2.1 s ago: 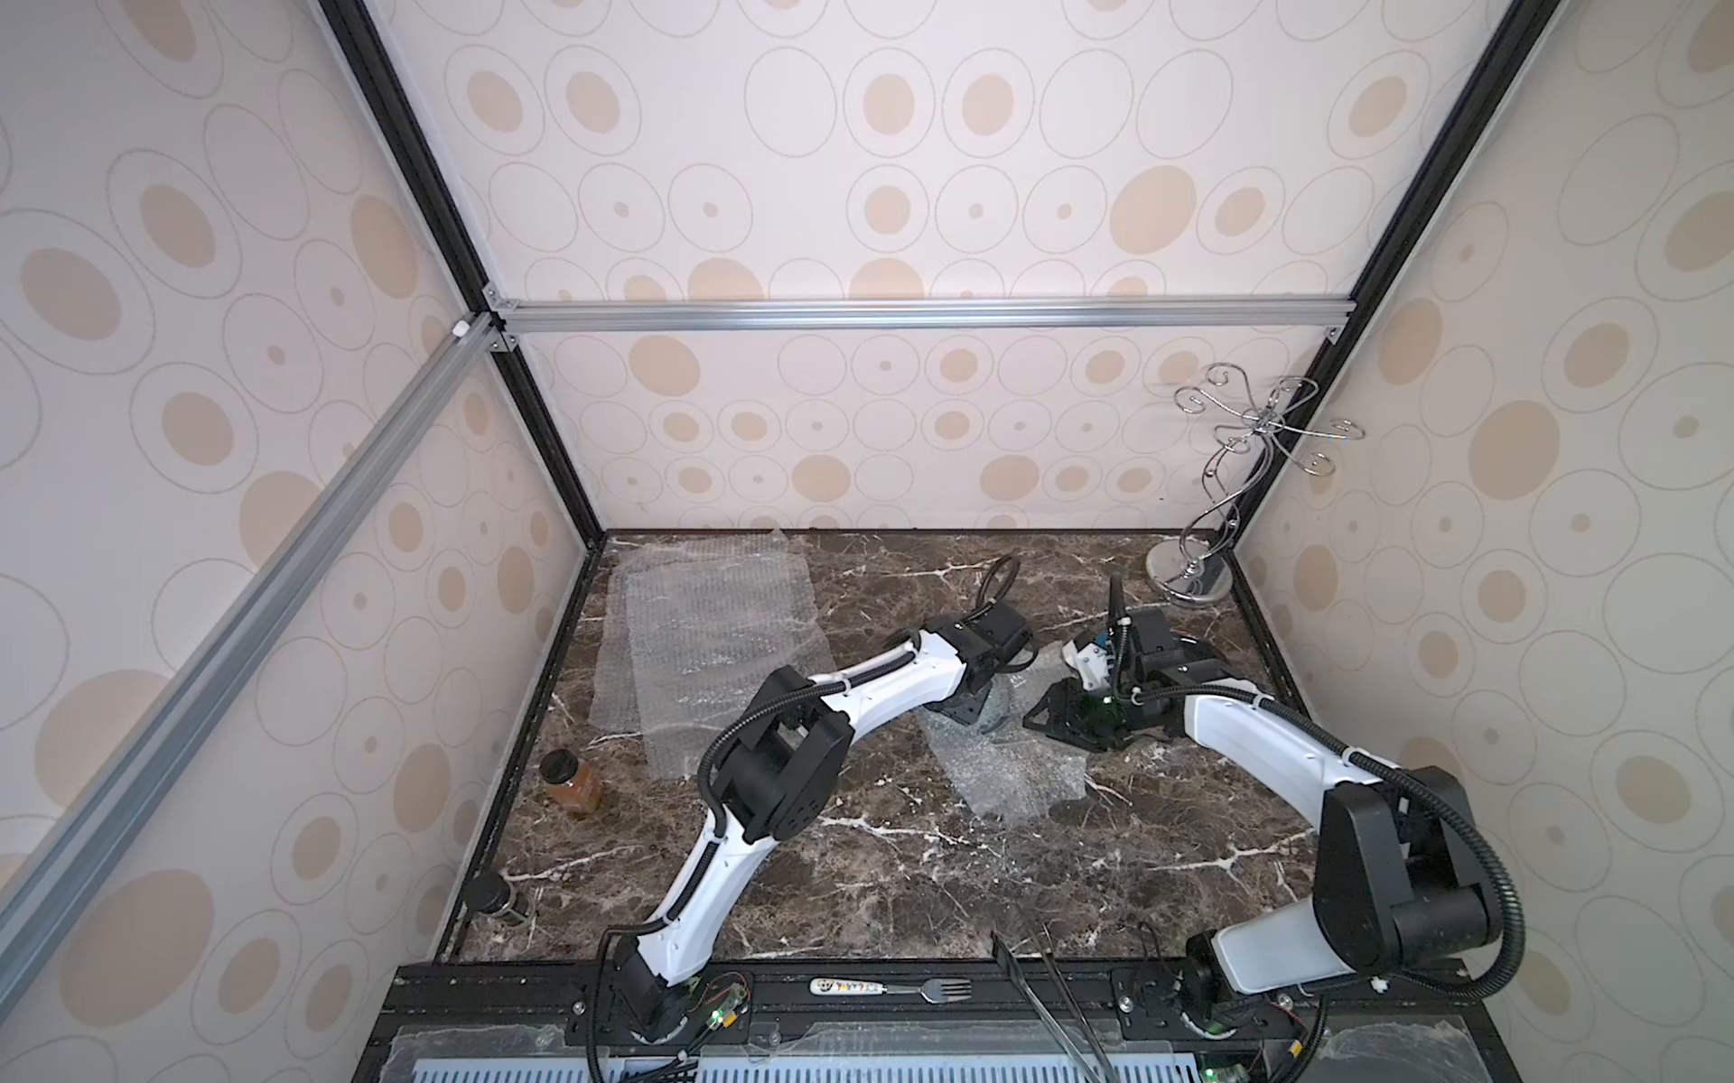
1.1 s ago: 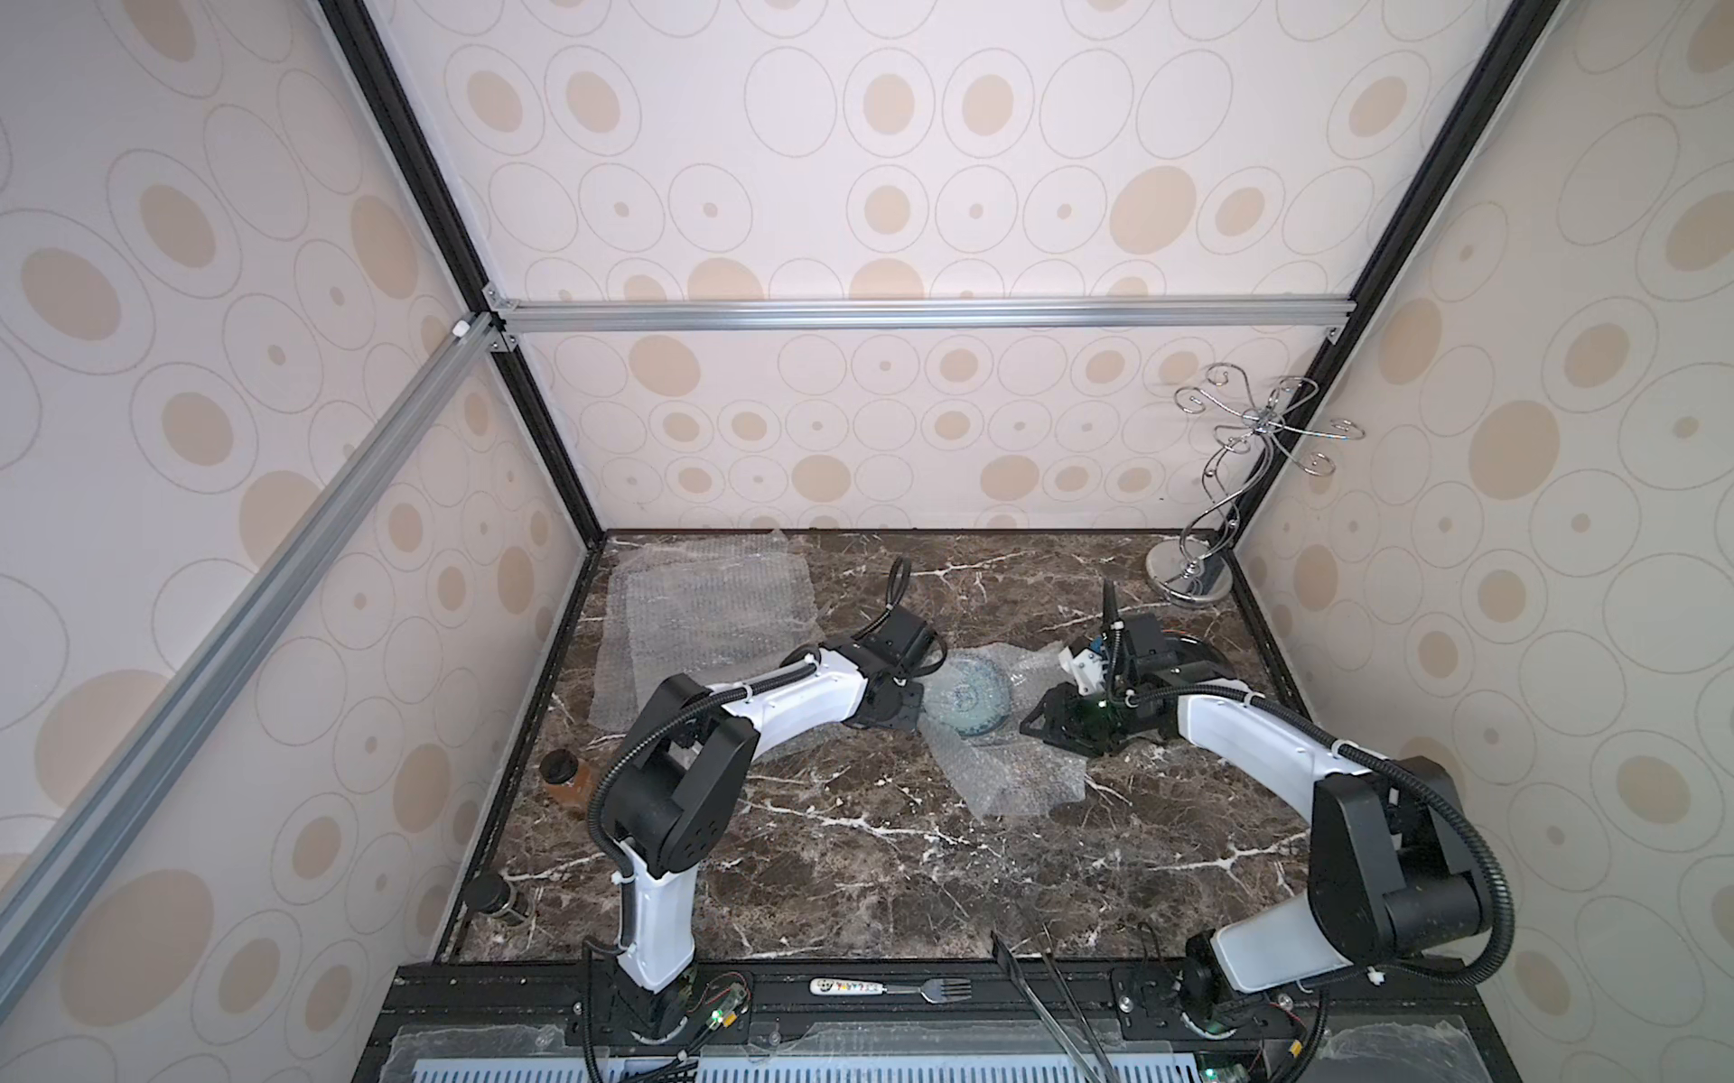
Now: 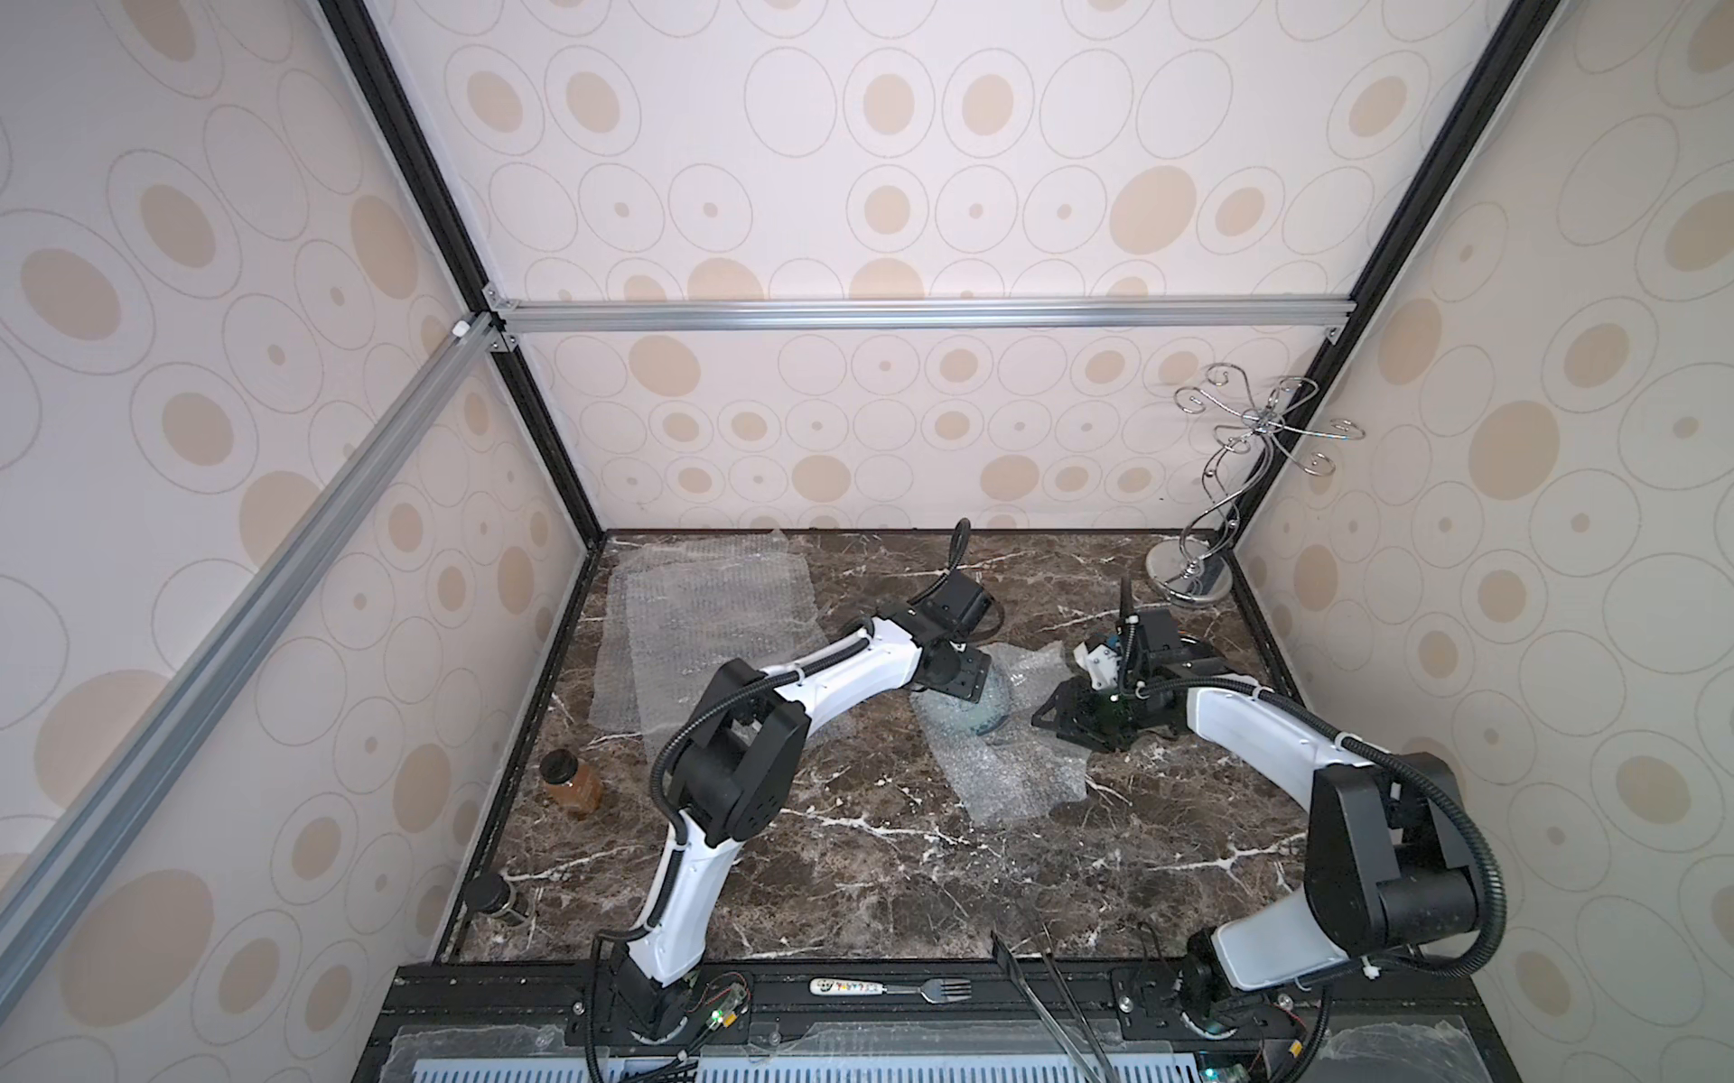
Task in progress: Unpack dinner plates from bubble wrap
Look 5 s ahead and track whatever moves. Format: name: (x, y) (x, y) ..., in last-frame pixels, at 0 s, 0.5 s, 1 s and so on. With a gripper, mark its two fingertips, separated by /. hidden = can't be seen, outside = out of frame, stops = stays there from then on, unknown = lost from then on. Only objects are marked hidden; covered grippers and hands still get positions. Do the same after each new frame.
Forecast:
robot's left gripper: (927, 666)/(975, 681) (923, 658)/(965, 678) (929, 666)/(943, 673) (915, 671)/(923, 675) (879, 688)/(887, 690) (879, 673)/(912, 679) (955, 674)/(995, 676) (956, 692)/(998, 697) (941, 694)/(988, 700) (942, 675)/(1002, 688) (916, 704)/(974, 722)
robot's right gripper: (1032, 719)/(1055, 730) (1039, 733)/(1062, 745) (1039, 733)/(1062, 745) (1039, 733)/(1062, 745) (1039, 733)/(1062, 745) (1039, 732)/(1062, 744) (1024, 706)/(1051, 725) (1009, 711)/(1034, 730) (1013, 692)/(1024, 699) (1005, 710)/(1023, 722) (970, 745)/(990, 754)

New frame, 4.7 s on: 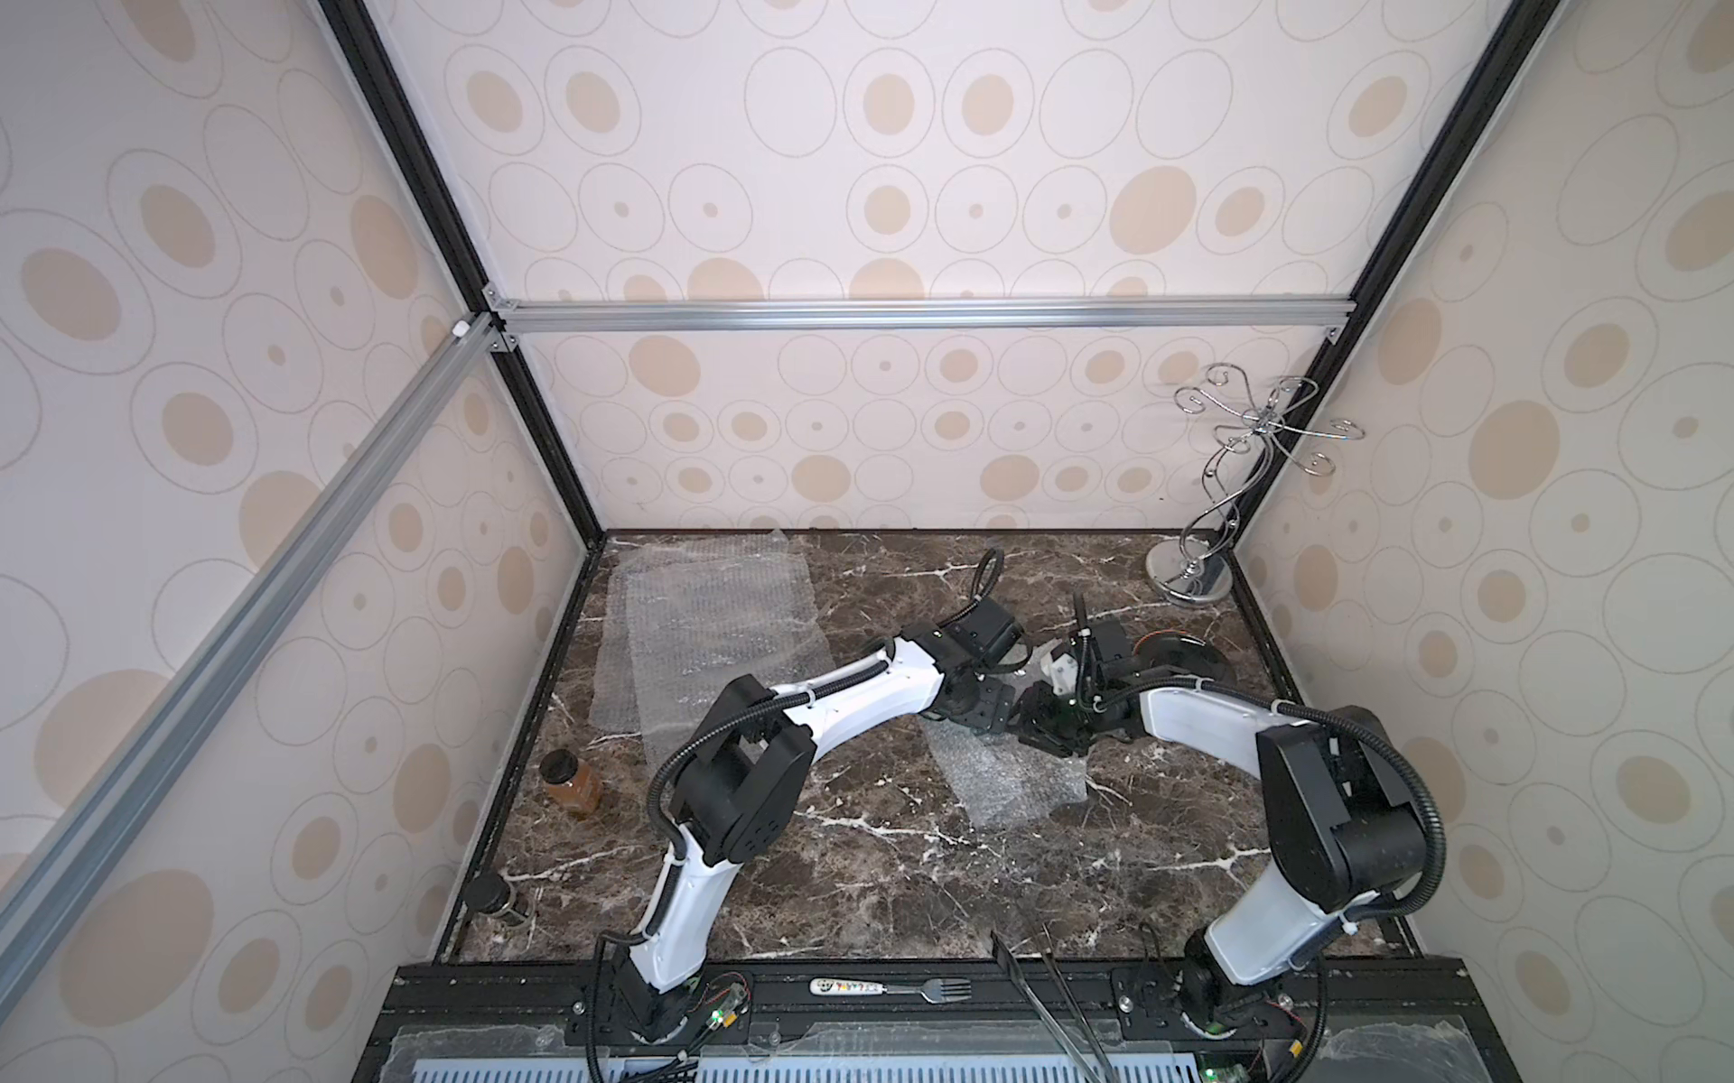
robot's left gripper: (934, 695)/(993, 713) (890, 720)/(948, 734) (862, 740)/(919, 747) (870, 735)/(926, 737) (910, 722)/(958, 712) (920, 727)/(966, 714) (903, 763)/(949, 751) (903, 764)/(947, 752) (900, 762)/(946, 751) (901, 719)/(955, 709) (888, 706)/(949, 700)
robot's right gripper: (998, 723)/(1017, 735) (955, 756)/(975, 764) (919, 783)/(940, 789) (906, 803)/(927, 807) (913, 804)/(936, 809) (980, 771)/(1003, 781) (1002, 765)/(1025, 778) (1024, 766)/(1045, 779) (1044, 760)/(1069, 776) (1038, 701)/(1065, 719) (1037, 694)/(1060, 713)

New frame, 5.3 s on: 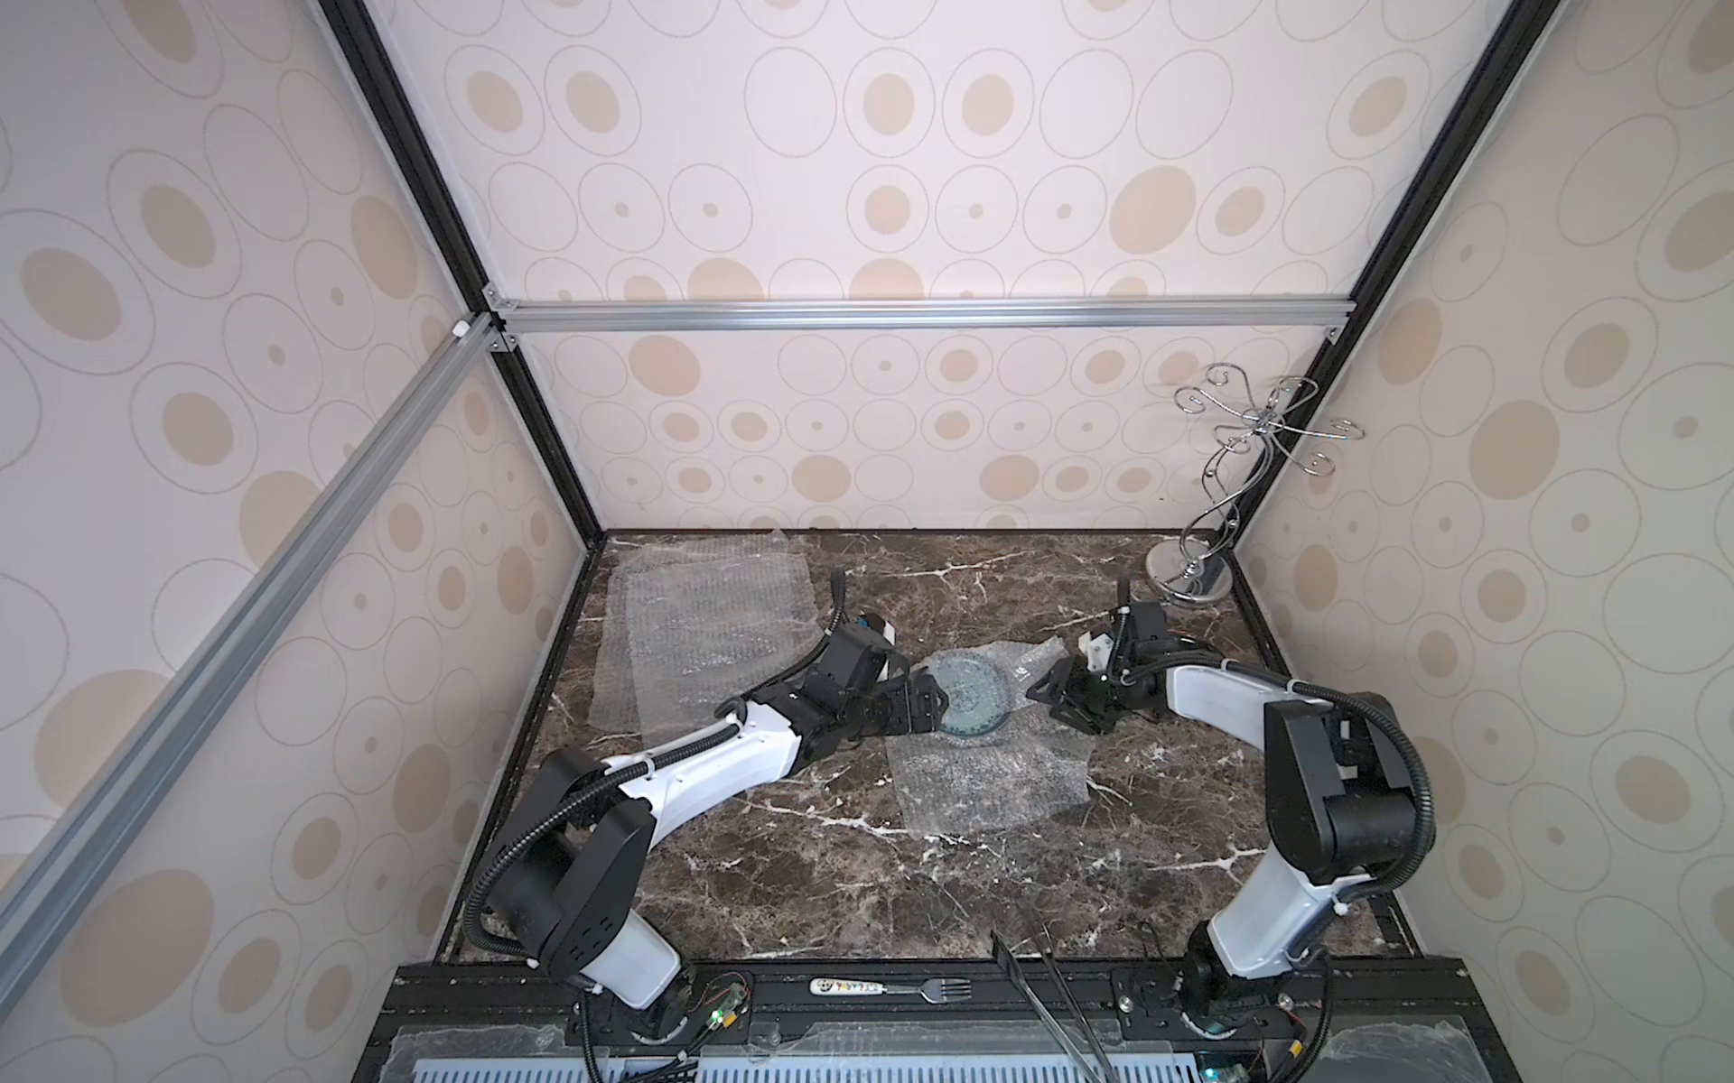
clear bubble wrap sheet: (992, 739) (992, 739) (992, 736) (991, 729) (989, 721) stops
robot's left gripper: (883, 706)/(944, 700) (876, 705)/(937, 698) (874, 704)/(935, 698) (887, 695)/(948, 695) (893, 692)/(953, 695) (904, 693)/(964, 698) (944, 657)/(1002, 659) (942, 655)/(997, 658) (936, 642)/(987, 640) (924, 635)/(973, 626) (904, 622)/(951, 610)
robot's right gripper: (1030, 691)/(1051, 709) (1028, 690)/(1035, 697) (1025, 679)/(1025, 679) (1015, 612)/(1015, 612) (1002, 588)/(1003, 588) (994, 586)/(1000, 589) (993, 556)/(1007, 565) (1030, 584)/(1046, 594) (1030, 631)/(1047, 642) (1016, 619)/(1031, 630) (1014, 613)/(1030, 624)

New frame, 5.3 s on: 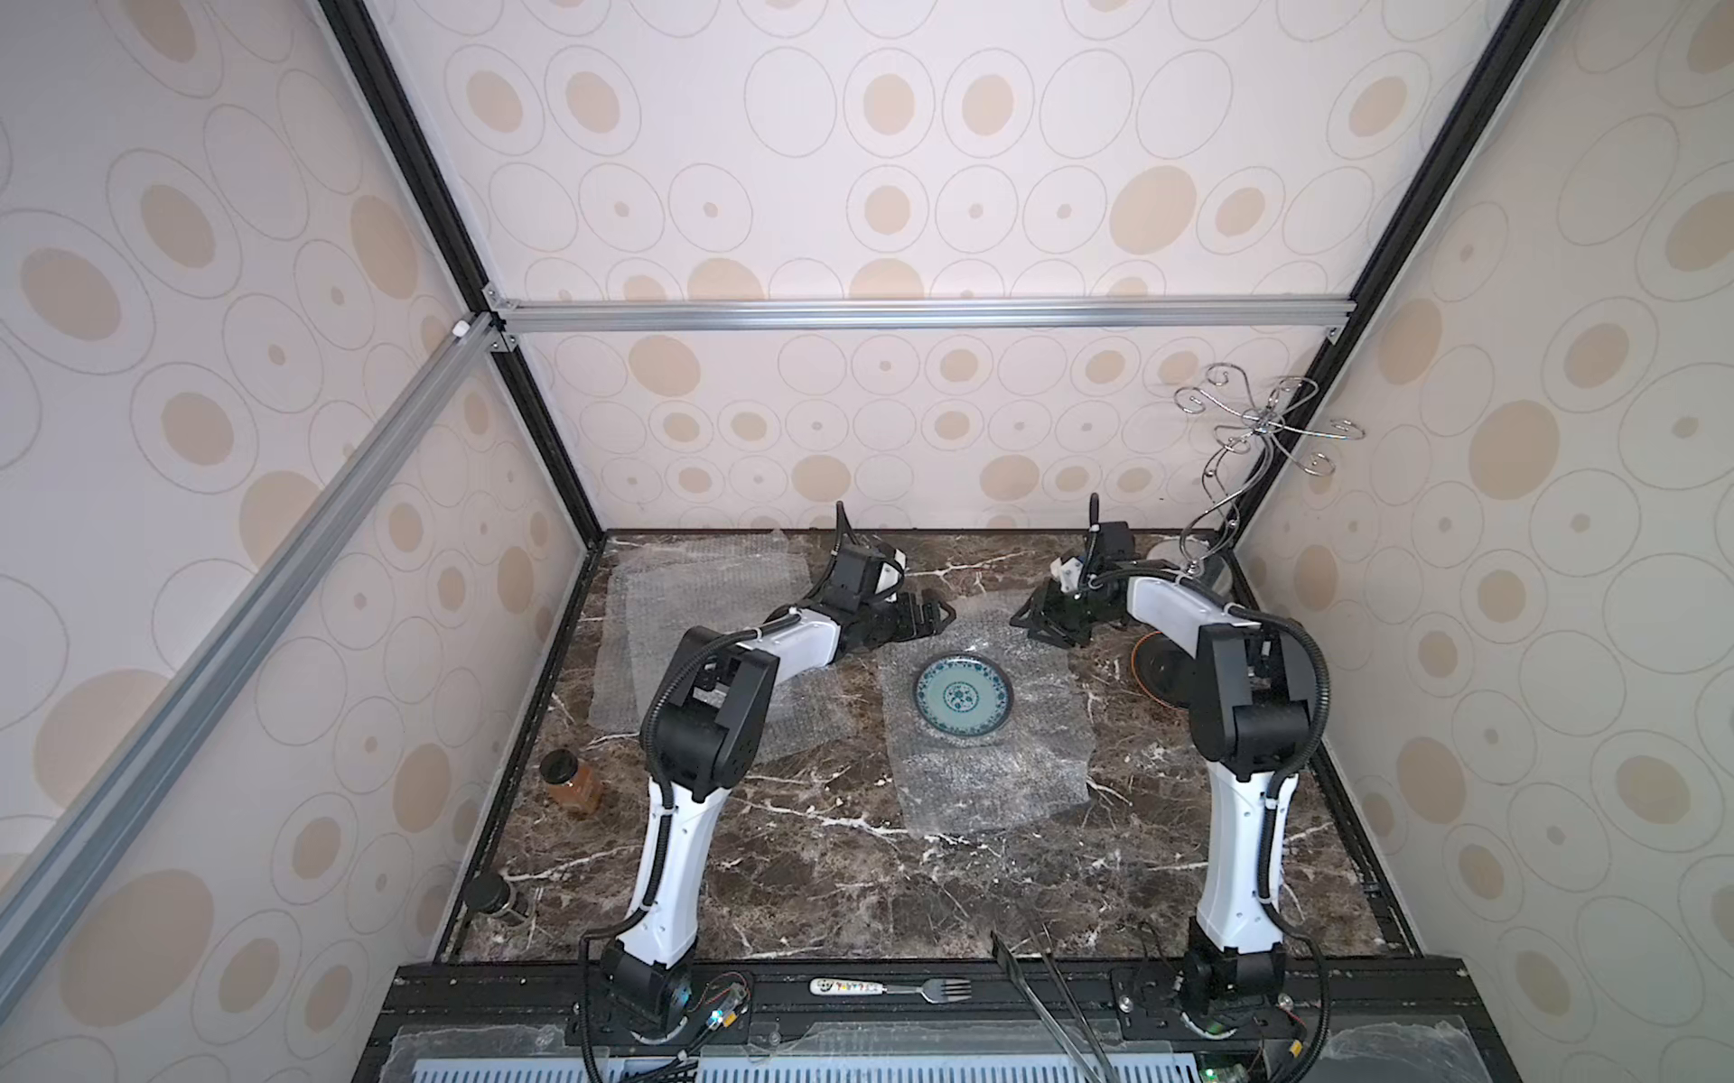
blue-green patterned plate: (965, 696) (965, 696) (965, 696) (965, 696) (965, 696) (961, 695) (957, 688) (984, 667) (1056, 649) (1142, 655) (1172, 668)
robot's left gripper: (906, 625)/(952, 613) (892, 601)/(941, 590) (850, 638)/(905, 631) (841, 656)/(897, 649) (842, 663)/(897, 656) (843, 667)/(898, 660) (840, 670)/(895, 662) (805, 649)/(859, 638) stops
robot's right gripper: (1014, 618)/(1030, 628) (1029, 620)/(1051, 633) (1002, 696)/(1031, 712) (995, 703)/(1018, 717) (998, 707)/(1010, 715) (997, 706)/(1003, 711) (1000, 699)/(1001, 700) (1014, 680)/(1015, 681) (1108, 666)/(1108, 668) (1186, 683)/(1187, 685) (1215, 699)/(1215, 701)

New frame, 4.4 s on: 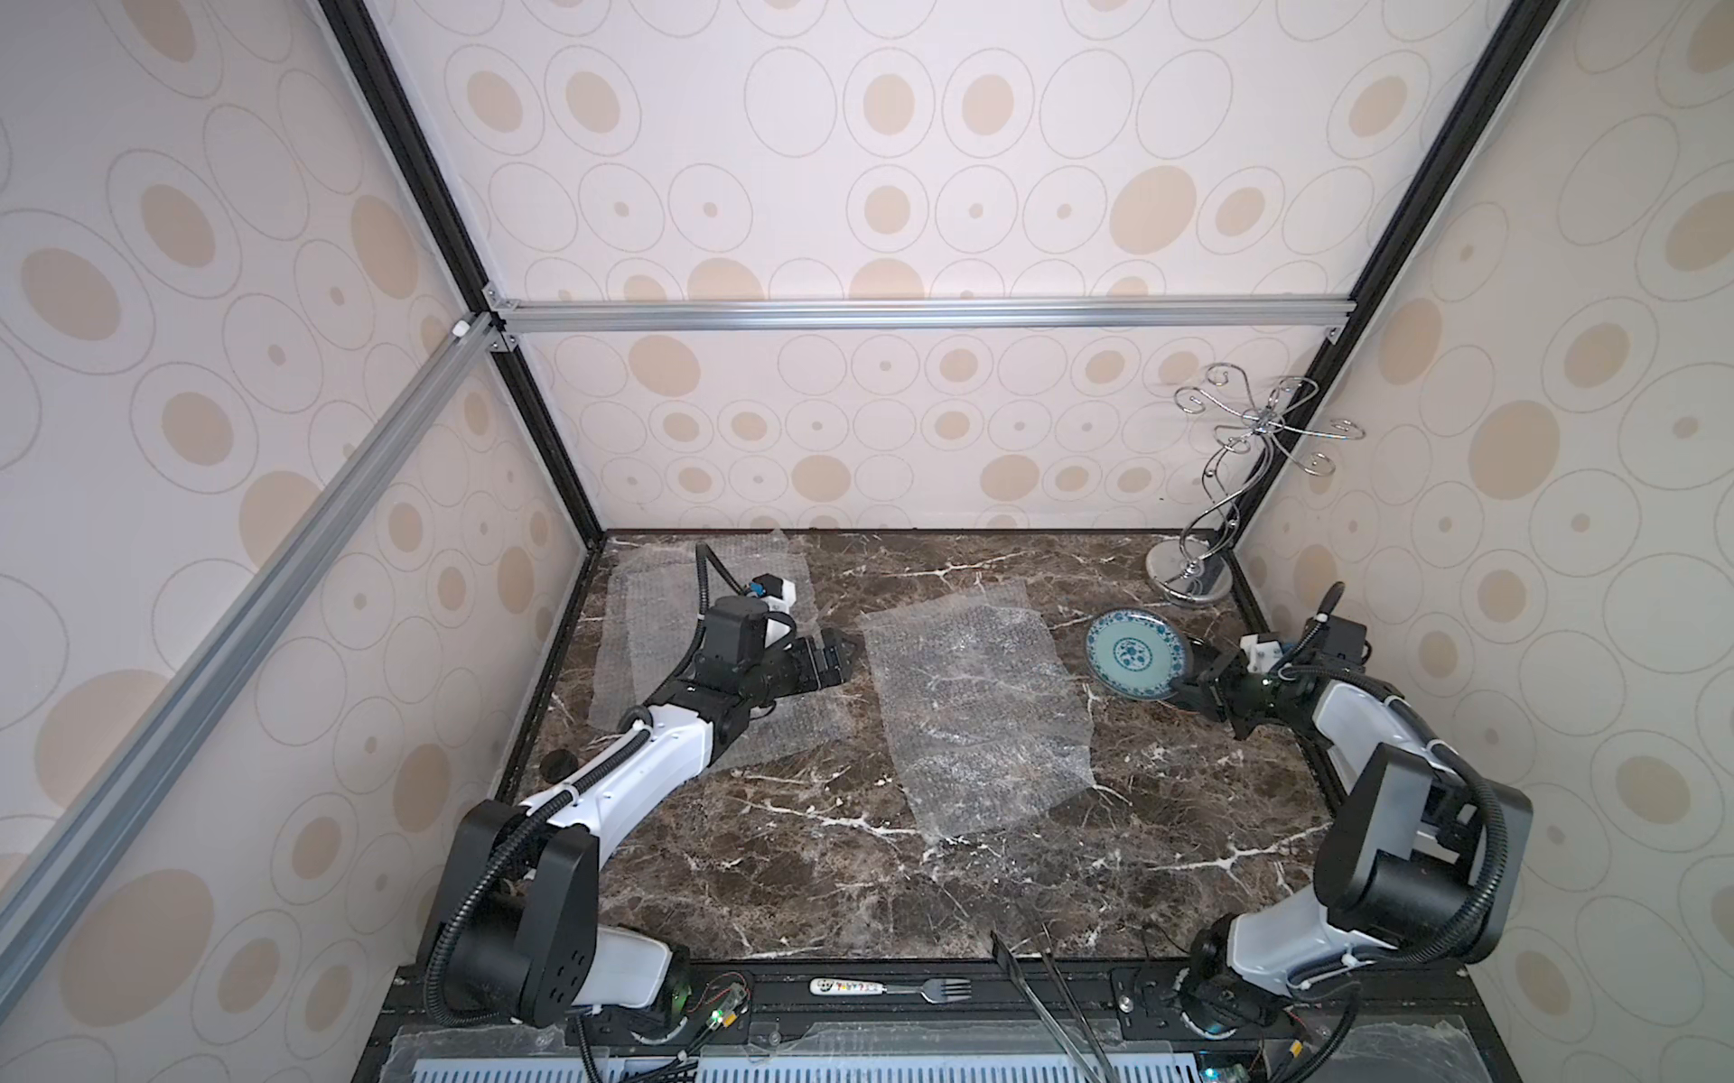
blue-green patterned plate: (1138, 653) (1170, 669) (1179, 663) stops
robot's left gripper: (805, 657)/(859, 645) (808, 658)/(862, 647) (808, 659)/(862, 647) (808, 660)/(861, 648) (808, 660)/(861, 648) (805, 660)/(859, 648) (800, 653)/(855, 641) (725, 602)/(789, 595) (649, 632)/(726, 626) (648, 676)/(721, 670) (640, 678)/(711, 670)
robot's right gripper: (1179, 682)/(1180, 683) (1214, 699)/(1214, 701) (1222, 690)/(1222, 692) (1221, 693)/(1222, 694) (1222, 689)/(1225, 695) (1241, 686)/(1252, 704) (1238, 689)/(1254, 708) (1134, 625)/(1193, 649) (1108, 622)/(1169, 635) (1113, 650)/(1177, 657) (1111, 671)/(1175, 672)

